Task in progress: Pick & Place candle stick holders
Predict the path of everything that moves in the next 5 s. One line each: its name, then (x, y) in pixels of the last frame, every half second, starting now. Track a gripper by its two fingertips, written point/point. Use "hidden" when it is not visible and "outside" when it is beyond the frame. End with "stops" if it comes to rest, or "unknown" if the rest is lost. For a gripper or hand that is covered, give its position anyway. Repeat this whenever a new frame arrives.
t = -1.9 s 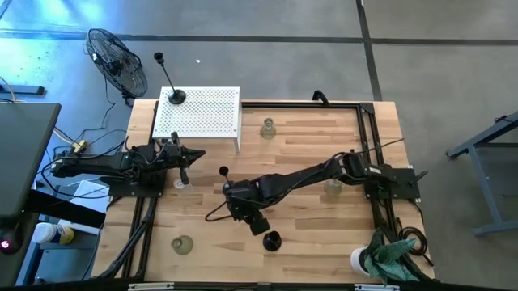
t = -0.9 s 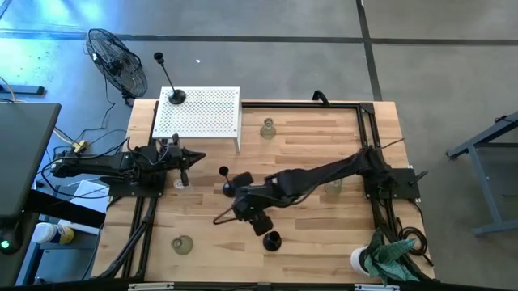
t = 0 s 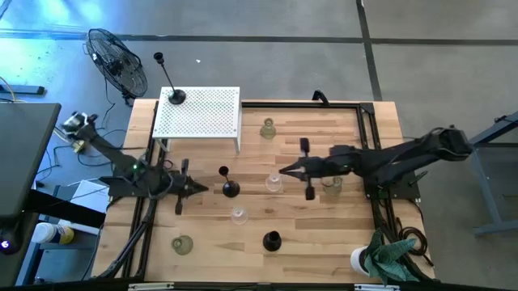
clear glass candle holder: (239, 215) (239, 215) (239, 215) (241, 214) (241, 214) (242, 214) (243, 214) (239, 218) (217, 218) (202, 175) (187, 132)
robot's left gripper: (208, 189)/(208, 189) (213, 212)/(213, 214) (220, 211)/(223, 224) (230, 202)/(236, 217) (237, 200)/(242, 215) (244, 200)/(249, 215) (248, 204)/(250, 214) (246, 212)/(247, 222) (220, 214)/(220, 225) (207, 170)/(210, 179) (183, 118)/(191, 125)

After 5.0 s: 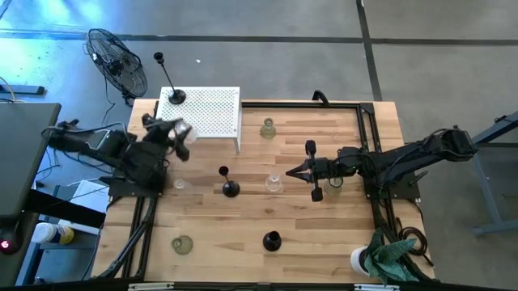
clear glass candle holder: (187, 132) hidden hidden hidden hidden (168, 99) stops
robot's left gripper: (183, 118)/(191, 125) (170, 102)/(180, 105) (166, 98)/(176, 98) (168, 96)/(177, 96) (166, 96)/(178, 96) (157, 89)/(171, 90) (180, 109)/(183, 110) (177, 113)/(177, 113) (182, 112)/(182, 112) (177, 107)/(177, 107) (179, 108)/(179, 108)

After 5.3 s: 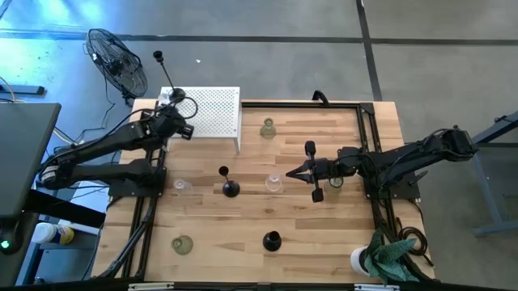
robot's left gripper: (174, 114)/(175, 114) (161, 112)/(161, 112) (166, 109)/(166, 109) (177, 117)/(177, 117) (204, 165)/(204, 165) (193, 233)/(193, 233) (178, 240)/(179, 253) (178, 237)/(181, 256) (177, 233)/(180, 250) (178, 235)/(180, 249) (180, 237)/(181, 248)

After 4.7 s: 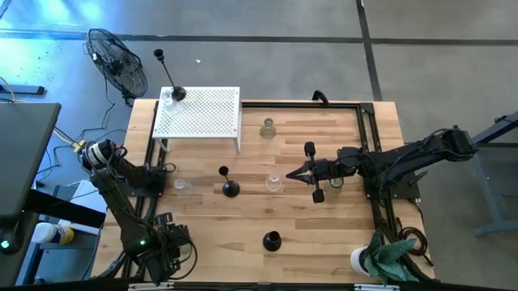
green glass candle holder: (182, 244) (184, 240) (189, 207) hidden hidden hidden hidden hidden hidden (168, 120) (167, 120)
robot's left gripper: (178, 236)/(180, 247) (183, 235)/(185, 246) (189, 199)/(192, 209) (187, 152)/(193, 160) (180, 126)/(187, 133) (169, 114)/(178, 119) (169, 112)/(177, 117) (170, 112)/(178, 117) (167, 114)/(175, 119) (164, 112)/(176, 120) (162, 108)/(173, 116)

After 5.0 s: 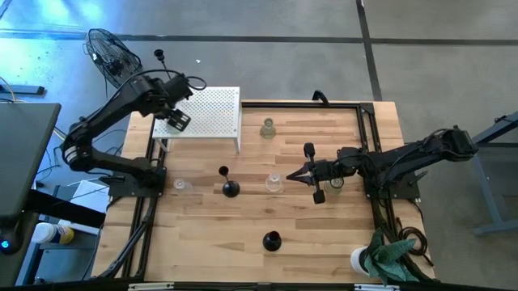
tall black candlestick holder: (229, 182) (229, 182) (229, 182) (229, 182) (229, 182) (229, 182) (229, 182) (229, 182) (229, 182) (232, 181) (235, 154)
robot's left gripper: (162, 108)/(173, 116) (159, 106)/(170, 114) (158, 105)/(167, 112) (178, 114)/(178, 114) (218, 151)/(218, 151) (216, 191)/(216, 192) (221, 191)/(222, 194) (227, 175)/(234, 187) (229, 170)/(235, 177) (236, 172)/(237, 172) (241, 140)/(241, 141)

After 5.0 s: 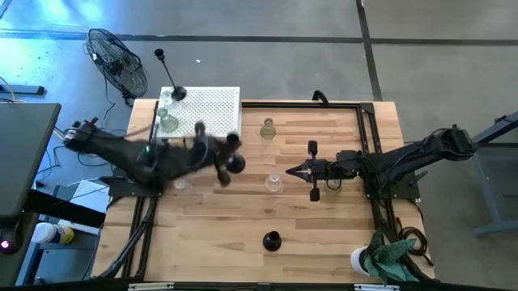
tall black candlestick holder: (235, 154) (210, 88) (201, 81) (193, 75) stops
robot's left gripper: (241, 140)/(241, 141) (214, 72)/(214, 72) (200, 63)/(201, 63) (191, 58)/(192, 58) (190, 58)/(191, 58) (190, 57)/(191, 57) (188, 57)/(189, 57) (188, 57)/(191, 58) (184, 56)/(188, 56) (184, 56)/(189, 57) (176, 55)/(188, 58)

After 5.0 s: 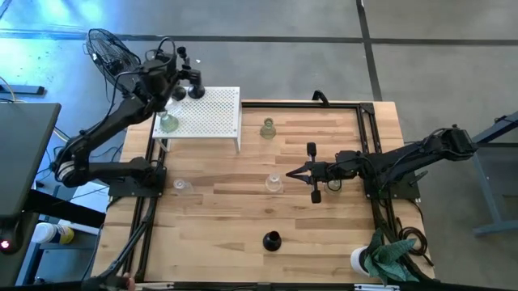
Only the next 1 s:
robot's left gripper: (176, 55)/(188, 58) (176, 58)/(186, 62) (217, 130)/(218, 130)

